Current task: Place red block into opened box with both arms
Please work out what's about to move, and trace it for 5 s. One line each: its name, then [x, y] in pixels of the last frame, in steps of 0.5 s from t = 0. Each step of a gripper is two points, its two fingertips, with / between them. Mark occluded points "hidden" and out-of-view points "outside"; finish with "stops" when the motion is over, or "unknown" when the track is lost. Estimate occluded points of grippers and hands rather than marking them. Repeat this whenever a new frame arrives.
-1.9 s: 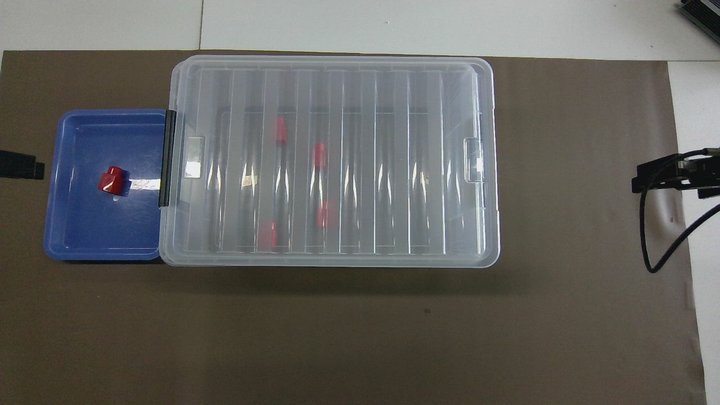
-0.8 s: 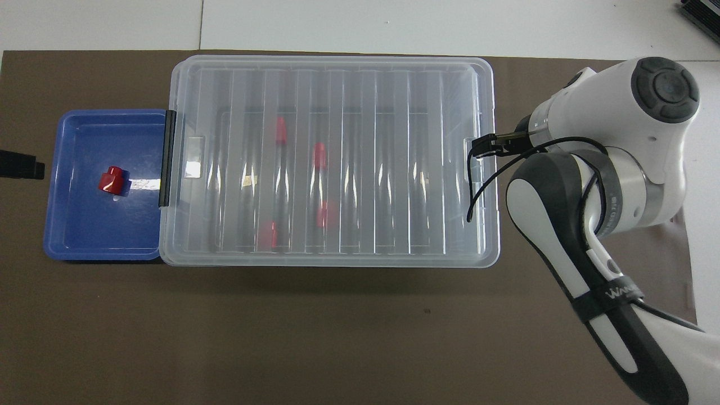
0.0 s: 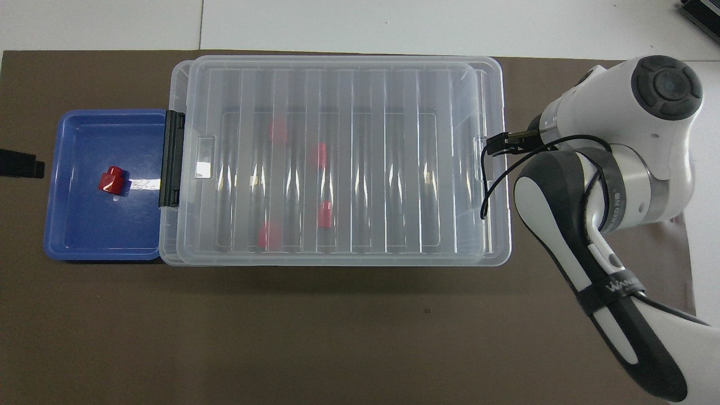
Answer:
clear ribbed plastic lid: [344, 161] [369, 160] [392, 160] [413, 160] [434, 160] [450, 160] stops
robot's left gripper: [34, 168]/outside [35, 164]/outside [38, 156]/outside [64, 180]/[1, 177] [69, 165]/[8, 158] [89, 172]/[37, 168] [92, 179]/[47, 175] [114, 186]/[73, 180] [119, 185]/[79, 179] [124, 185]/[85, 179] [115, 183]/[100, 181]
robot's right gripper: [542, 146]/[497, 150] [566, 145]/[519, 147] [588, 145]/[541, 145] [609, 144]/[562, 145] [630, 144]/[582, 145] [646, 145]/[597, 147] [658, 139]/[606, 142] [701, 145]/[642, 145] [703, 185]/[643, 179] [698, 190]/[639, 185] [699, 189]/[640, 184]

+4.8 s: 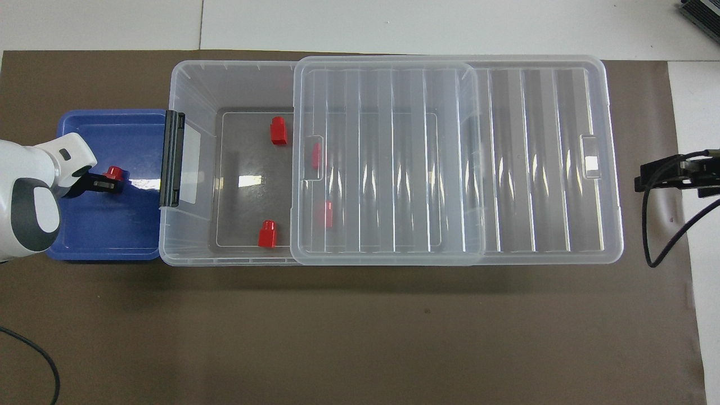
red block: [112, 180] [109, 177] [97, 158] [115, 150] [172, 145] [207, 144] [231, 152] [249, 160] [256, 163] stops
robot's left gripper: [119, 184]/[95, 180] [112, 182]/[97, 179] [94, 160]/[77, 158] [119, 152]/[101, 152] [183, 143]/[166, 148] [215, 142]/[199, 147] [237, 154]/[221, 157] [256, 163]/[241, 166] [261, 163]/[246, 165] [264, 162]/[246, 165] [269, 156]/[230, 163]

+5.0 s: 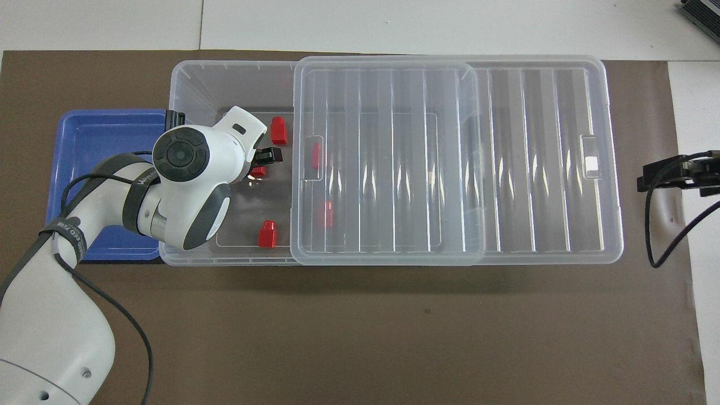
clear ribbed plastic lid: [453, 160] [453, 160] [453, 160] [453, 160] [453, 160] [449, 160] [417, 160] [370, 160] [344, 161] [334, 161] [332, 161]
robot's left gripper: [268, 155]/[229, 163] [245, 155]/[200, 164] [218, 149]/[165, 162] [117, 132]/[55, 144] [92, 142]/[27, 151] [76, 162]/[8, 172] [58, 170]/outside [67, 167]/[3, 176] stops
robot's right gripper: [701, 189]/[642, 185] [677, 186]/[662, 186] [674, 162]/[673, 162] [655, 141]/[654, 141] [647, 140]/[647, 140] [612, 134]/[612, 134] [574, 132]/[574, 132] [529, 134]/[528, 134] [507, 137]/[507, 137] [501, 138]/[500, 138] [552, 140]/[520, 142]

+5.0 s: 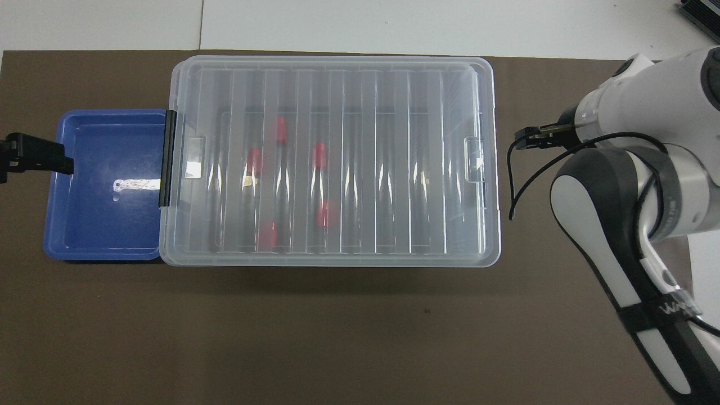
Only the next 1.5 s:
robot's right gripper: [557, 140]/[523, 143] [660, 178]/[600, 175] [719, 200]/[653, 192] [714, 195]/[649, 191]

